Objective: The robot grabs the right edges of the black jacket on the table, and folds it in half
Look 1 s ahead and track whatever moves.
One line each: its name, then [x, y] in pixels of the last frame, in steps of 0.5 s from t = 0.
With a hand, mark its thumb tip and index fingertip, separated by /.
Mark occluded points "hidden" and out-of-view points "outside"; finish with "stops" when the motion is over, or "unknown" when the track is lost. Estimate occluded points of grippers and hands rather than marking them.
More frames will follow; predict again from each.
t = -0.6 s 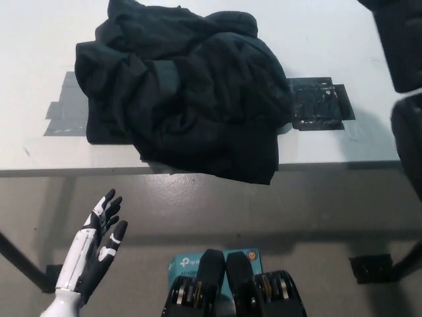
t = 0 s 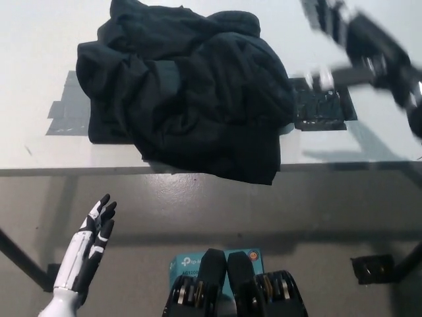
left robot hand: [111, 221]/[108, 195] [100, 196]/[105, 176] [80, 185]/[96, 162]
right robot hand: [292, 81]/[309, 1] [326, 211]/[352, 118] [314, 232]/[345, 161]

